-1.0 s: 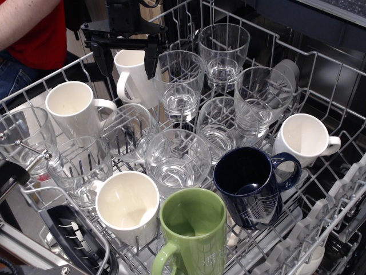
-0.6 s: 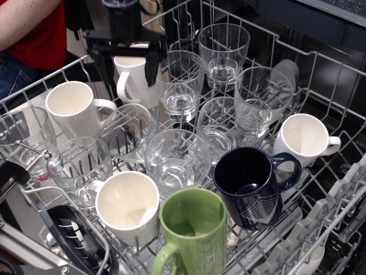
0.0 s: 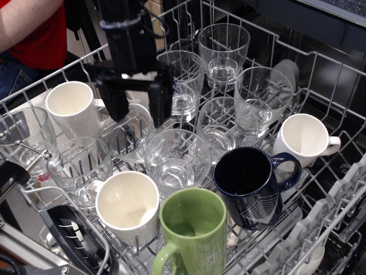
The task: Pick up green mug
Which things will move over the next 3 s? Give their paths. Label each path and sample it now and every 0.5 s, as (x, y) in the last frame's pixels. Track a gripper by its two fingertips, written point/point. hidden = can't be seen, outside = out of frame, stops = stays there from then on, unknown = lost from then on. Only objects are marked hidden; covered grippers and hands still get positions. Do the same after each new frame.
green mug: (193, 237) (193, 237) (193, 237) (193, 237) (193, 237) (188, 238) (178, 229)
black robot gripper: (118, 120)/(158, 127) (146, 173)/(188, 185) (178, 199)/(223, 212) (193, 231)/(237, 245) (194, 244)/(236, 260) (207, 247)/(224, 252) (202, 231)/(214, 235)

